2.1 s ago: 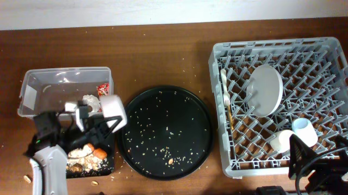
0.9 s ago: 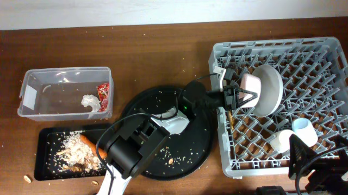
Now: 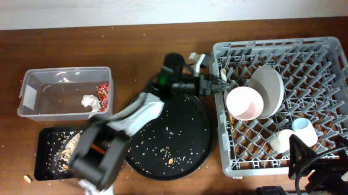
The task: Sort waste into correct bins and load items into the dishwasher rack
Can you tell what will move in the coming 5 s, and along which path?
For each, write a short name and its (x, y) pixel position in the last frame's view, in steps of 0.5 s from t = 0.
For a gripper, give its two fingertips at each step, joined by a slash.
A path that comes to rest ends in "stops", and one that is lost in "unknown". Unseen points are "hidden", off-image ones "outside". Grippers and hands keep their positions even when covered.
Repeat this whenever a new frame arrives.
small pink bowl: (245, 103) (245, 103) (244, 103) (242, 103) (241, 103) hidden hidden (254, 88) (252, 89) (243, 89) (231, 88)
robot's left gripper: (223, 87)/(229, 86) (75, 114)/(103, 102) (56, 123)/(87, 106) stops
robot's right gripper: (291, 135)/(333, 137) (277, 130)/(315, 126) (244, 100)/(261, 111) (253, 108)/(263, 113) (255, 108)/(260, 111) (256, 109)/(257, 109) (289, 93)/(289, 93) (256, 85)/(256, 85) (263, 82)/(263, 82) (242, 88)/(249, 83) (214, 79)/(233, 75)

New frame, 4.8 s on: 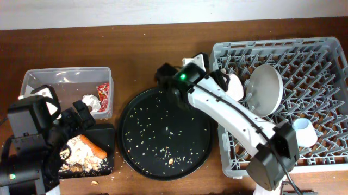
robot's left gripper: (56, 123)/(87, 107) (56, 123)/(87, 107) (56, 123)/(87, 107) (55, 123)/(86, 107) (55, 123)/(86, 107) (71, 118)/(104, 111) (93, 125)/(121, 123) stops
robot's right gripper: (217, 83)/(228, 78) (271, 141)/(306, 124) (277, 111)/(321, 99) (231, 130)/(258, 118) (229, 126)/(255, 114) stops

